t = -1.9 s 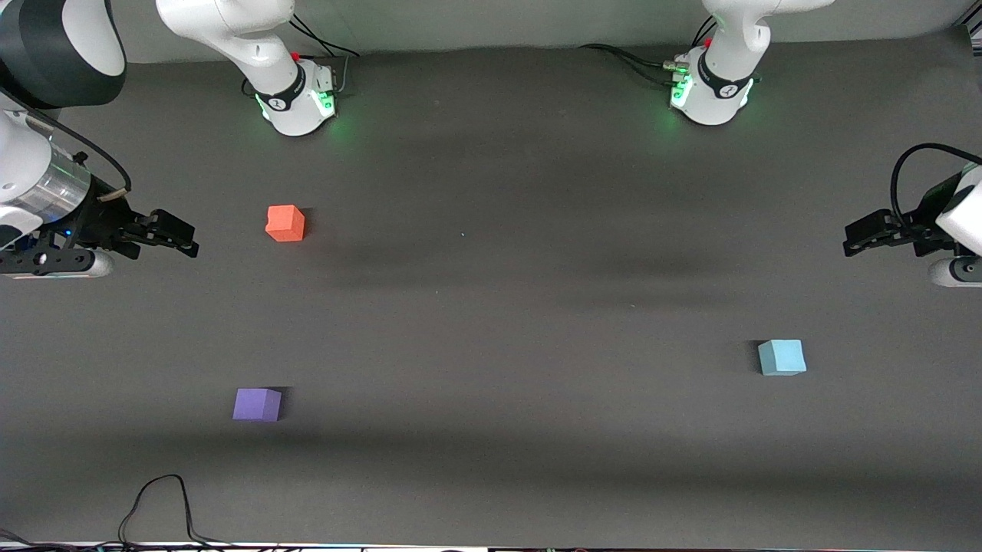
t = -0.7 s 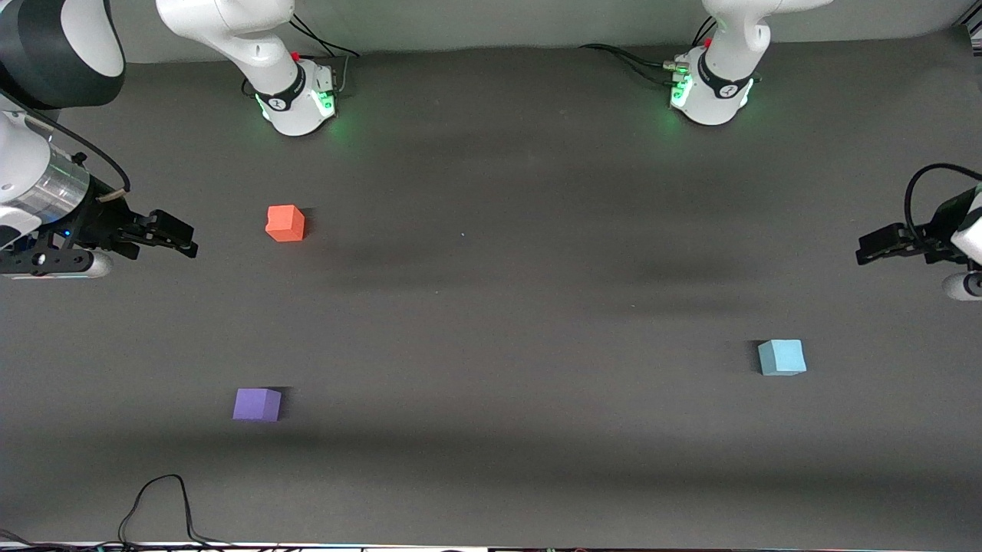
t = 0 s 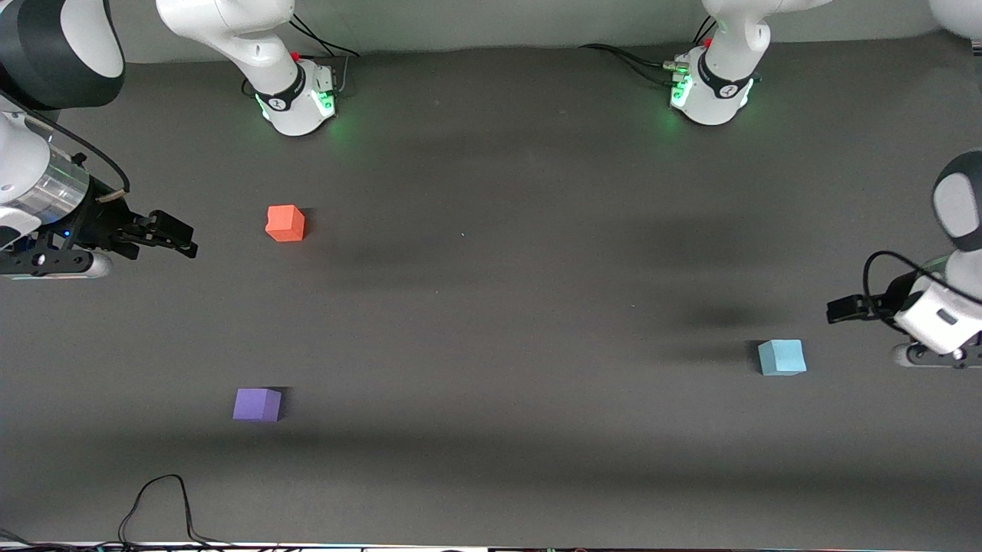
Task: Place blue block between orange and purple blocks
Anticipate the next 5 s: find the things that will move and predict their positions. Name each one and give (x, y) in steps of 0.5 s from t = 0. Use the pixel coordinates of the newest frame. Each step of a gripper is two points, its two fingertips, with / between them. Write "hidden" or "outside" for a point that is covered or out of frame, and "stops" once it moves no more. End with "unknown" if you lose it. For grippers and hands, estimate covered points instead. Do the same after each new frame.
light blue block: (783, 357) (783, 357) (783, 357) (783, 357) (783, 357) (784, 359) (791, 358) (831, 344) (772, 319) hidden (500, 268)
robot's left gripper: (831, 318)/(886, 318) (797, 350)/(845, 351) (774, 355)/(819, 356) (764, 351)/(807, 352) (766, 357)/(809, 357) (769, 360)/(799, 360) (776, 361)/(800, 361) (819, 345)/(846, 345) (763, 324)/(793, 322) (606, 299)/(635, 294) (490, 276)/(516, 273)

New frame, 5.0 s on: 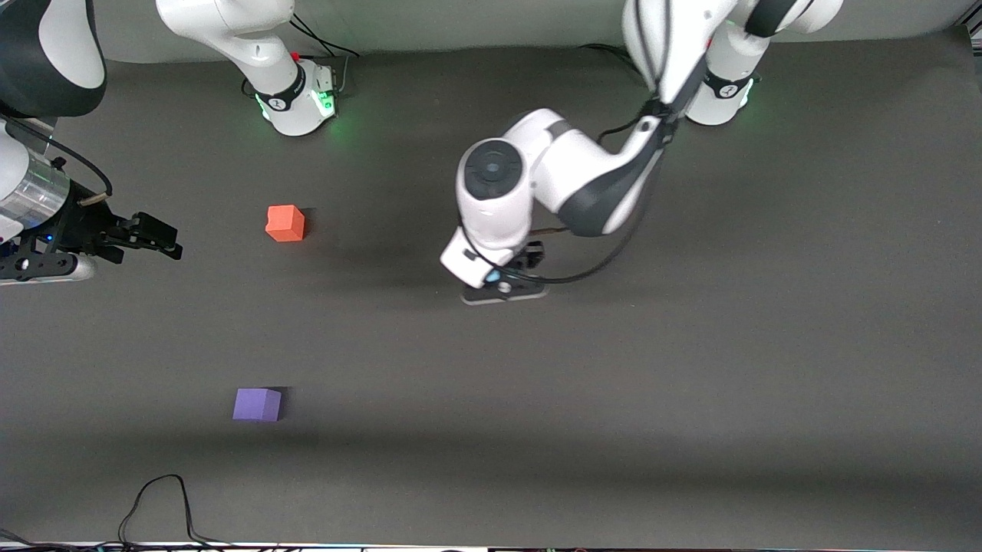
light blue block: (500, 268) (486, 271) (471, 274) stops
robot's left gripper: (486, 275)/(511, 272) (453, 269)/(476, 268) (457, 276)/(478, 275) (448, 278)/(486, 275) (461, 289)/(506, 281) (638, 315)/(692, 305) (809, 317)/(867, 312) (839, 275)/(902, 270) (831, 254)/(894, 253) stops
robot's right gripper: (124, 258)/(178, 255) (146, 268)/(198, 264) (156, 275)/(208, 270) (177, 278)/(229, 271) (204, 272)/(257, 260) (321, 235)/(374, 224) (396, 247)/(444, 241) (449, 262)/(490, 258) (448, 270)/(488, 267) (448, 275)/(486, 272) (456, 277)/(477, 275)

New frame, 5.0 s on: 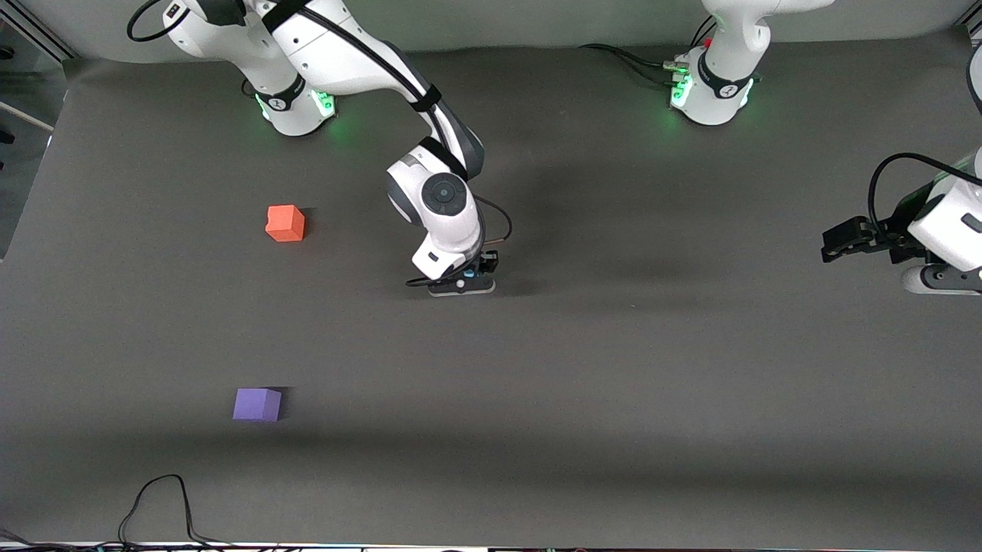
light blue block: (469, 274) (412, 265) (354, 256) (262, 260) (242, 281) (253, 298) (267, 305) stops
robot's right gripper: (456, 277)/(477, 275) (434, 274)/(458, 273) (332, 254)/(360, 252) (240, 258)/(268, 257) (225, 285)/(251, 282) (242, 299)/(265, 295) (253, 306)/(275, 303) (258, 306)/(279, 303) (259, 307)/(280, 304) (248, 309)/(286, 304) (223, 313)/(264, 303)

